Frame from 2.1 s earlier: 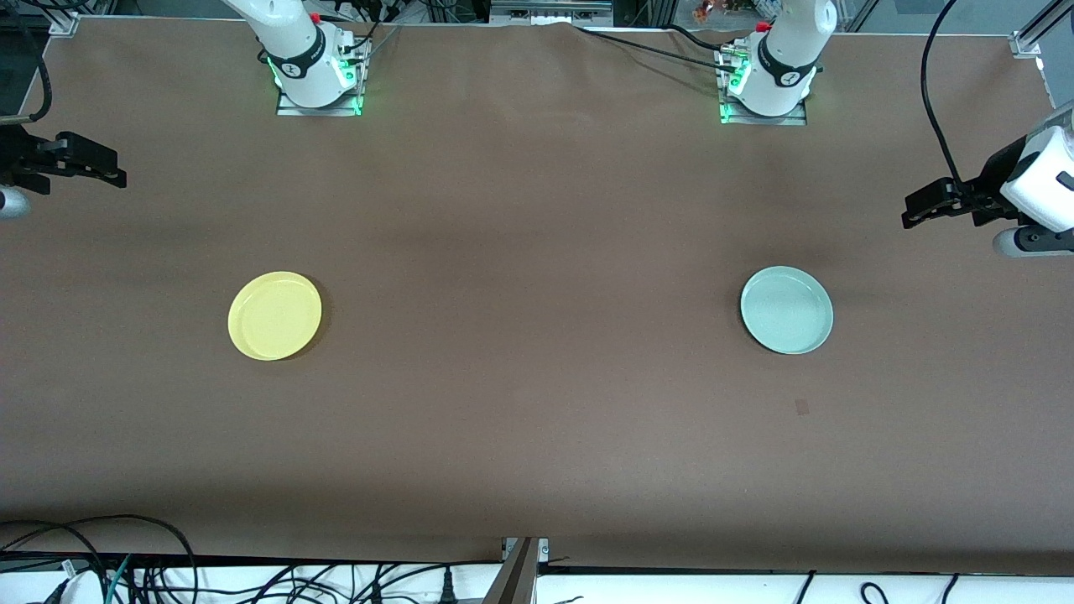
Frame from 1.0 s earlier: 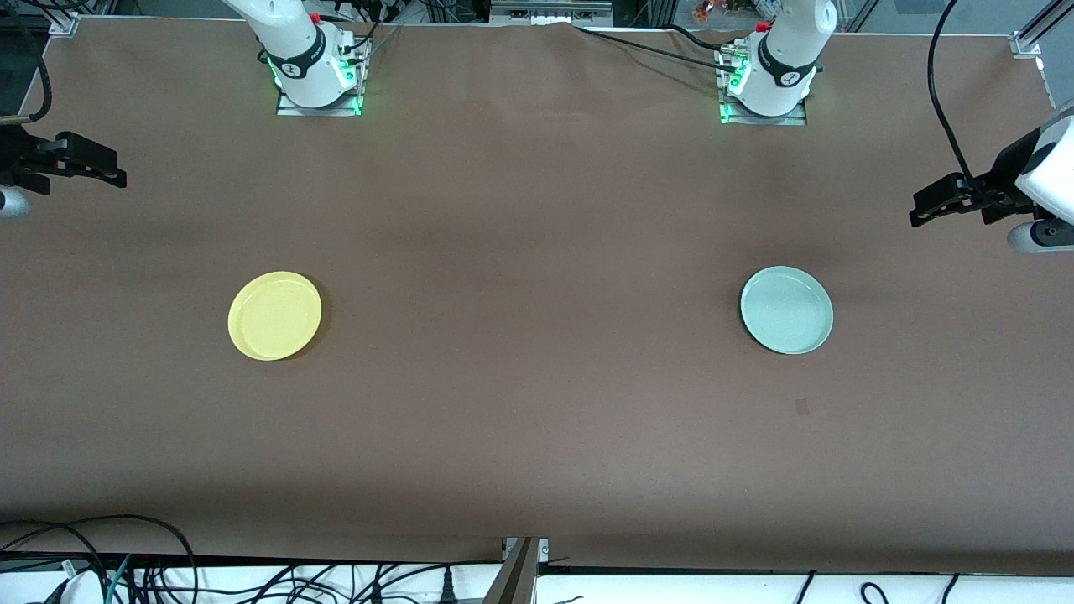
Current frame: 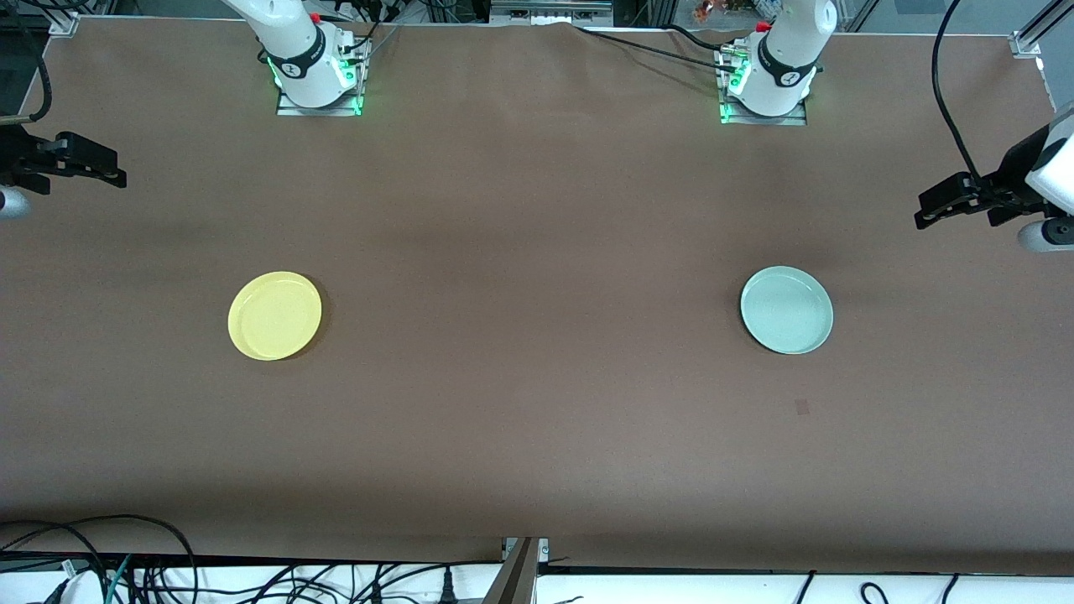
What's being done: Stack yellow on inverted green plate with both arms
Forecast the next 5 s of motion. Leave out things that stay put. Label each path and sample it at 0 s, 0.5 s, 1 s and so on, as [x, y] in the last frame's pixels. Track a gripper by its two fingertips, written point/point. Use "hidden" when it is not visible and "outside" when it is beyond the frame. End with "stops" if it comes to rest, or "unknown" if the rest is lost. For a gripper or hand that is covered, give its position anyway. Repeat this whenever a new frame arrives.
robot's left gripper: [920, 222]/[988, 219] [924, 229]/[991, 226] [924, 230]/[991, 226] [924, 230]/[991, 226] [924, 230]/[992, 226] [924, 230]/[991, 226] [924, 230]/[991, 226] [924, 230]/[991, 226] [924, 230]/[991, 226] [919, 235]/[985, 232] [869, 289]/[925, 286]

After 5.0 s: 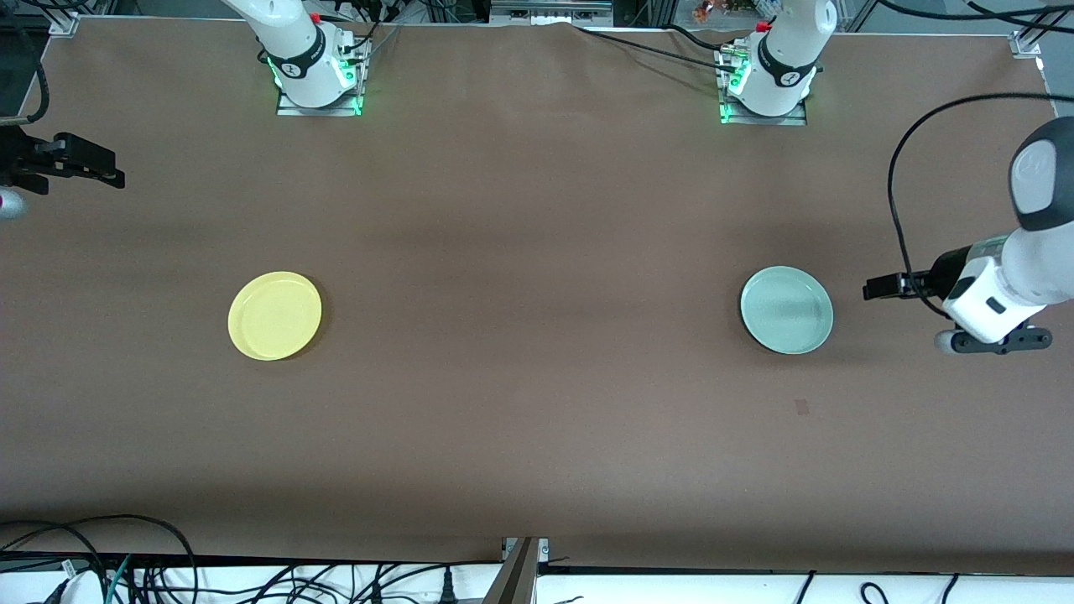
pale green plate: [787, 310] [787, 310] [787, 310] [790, 310] [794, 309] [801, 306] [809, 299] [790, 307] [704, 309] [651, 296] [611, 281]
robot's left gripper: [868, 291]/[923, 288] [842, 317]/[889, 314] [822, 314]/[864, 311] [810, 309]/[851, 307] [816, 306]/[845, 306] [834, 299]/[837, 299] [858, 298]/[860, 299] [851, 316]/[853, 317] [760, 309]/[762, 310] [697, 290]/[698, 290] [629, 268]/[630, 268]
robot's right gripper: [49, 187]/[119, 181] [54, 192]/[123, 186] [69, 226]/[132, 224] [103, 285]/[156, 285] [163, 311]/[208, 311] [195, 306]/[235, 307] [211, 308]/[247, 307] [216, 308]/[246, 307] [234, 308]/[237, 308] [233, 311]/[233, 311] [210, 315]/[211, 314]

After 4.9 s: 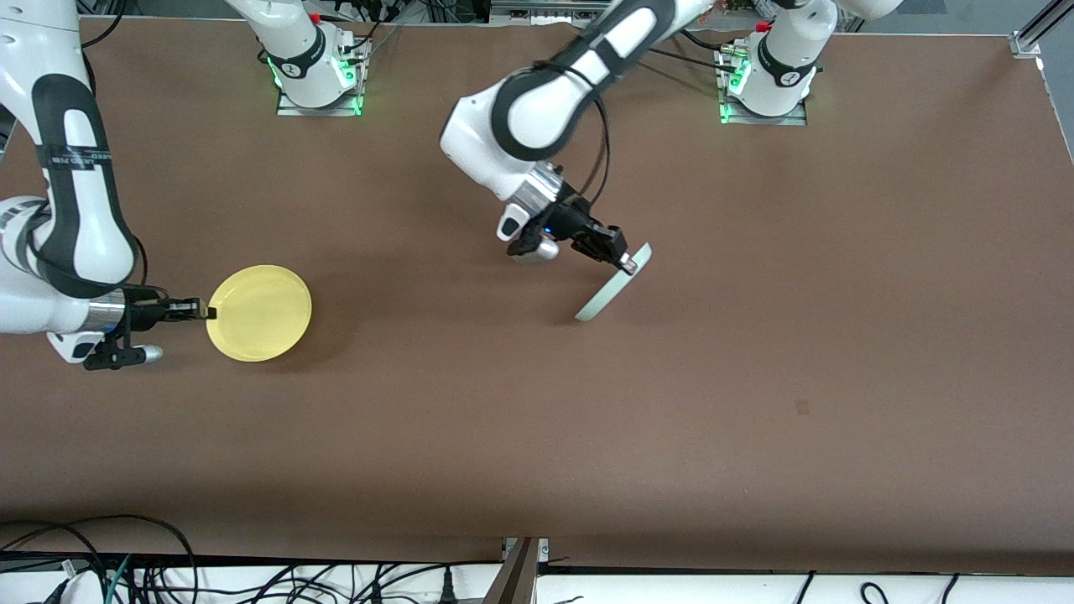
yellow plate: [258, 312] [227, 299] [200, 279] [209, 282] [218, 284] [220, 285] [220, 285] [228, 287] [286, 287] [352, 285] [424, 276]
pale green plate: [614, 282] [586, 278] [569, 292] [558, 284] [547, 276] [538, 272] [533, 280] stops
robot's left gripper: [635, 270]/[636, 270] [590, 257]/[590, 257] [573, 267]/[573, 267] [567, 267]/[567, 266] [546, 253]/[547, 246] [529, 237]/[538, 230] [492, 240]/[518, 235] [472, 240]/[515, 236] [521, 285]/[575, 280] [629, 293]/[691, 283] [806, 304]/[877, 301]
robot's right gripper: [213, 314]/[214, 314] [176, 304]/[177, 304] [145, 288]/[145, 287] [157, 291]/[158, 291] [164, 293]/[165, 293] [168, 294]/[169, 294] [168, 294]/[169, 294] [175, 297]/[176, 297] [234, 300]/[235, 300] [304, 297]/[304, 297] [375, 286]/[375, 286]

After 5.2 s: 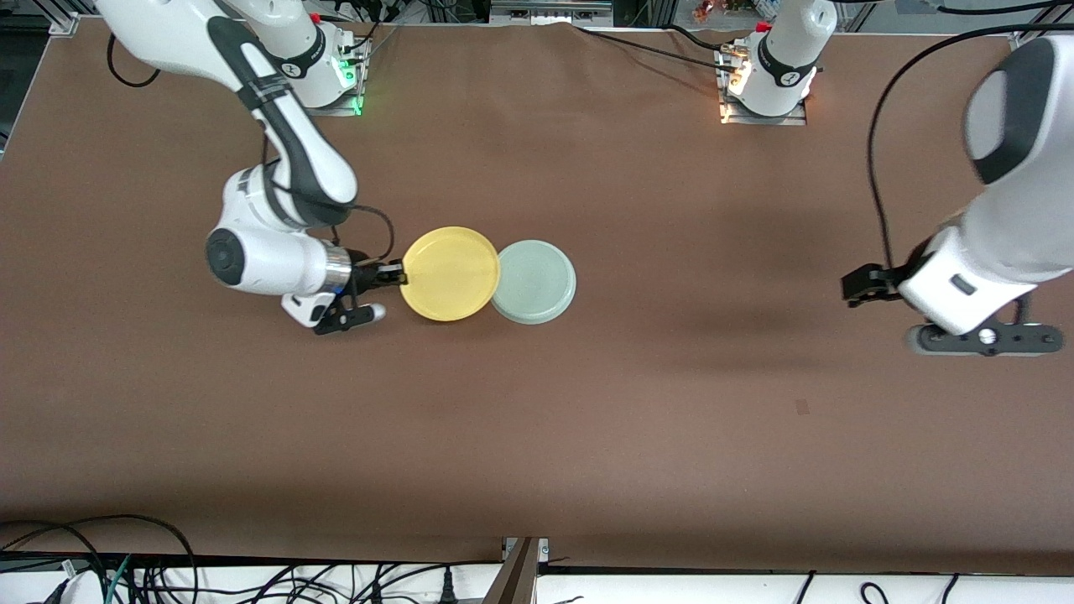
yellow plate: [450, 273] [503, 261] [516, 260] [523, 260] stops
robot's left gripper: [854, 299]/[926, 299] [920, 254]/[989, 257] [919, 241]/[984, 243] [937, 239]/[1003, 240] stops
robot's right gripper: [404, 281]/[405, 280] [459, 264]/[459, 264] [472, 263]/[473, 263] [483, 263]/[483, 263] [484, 265]/[485, 265] [469, 278]/[498, 273] [344, 279]/[394, 272] [212, 260]/[269, 252] [141, 220]/[205, 215] [44, 166]/[114, 167] [70, 173]/[143, 172]

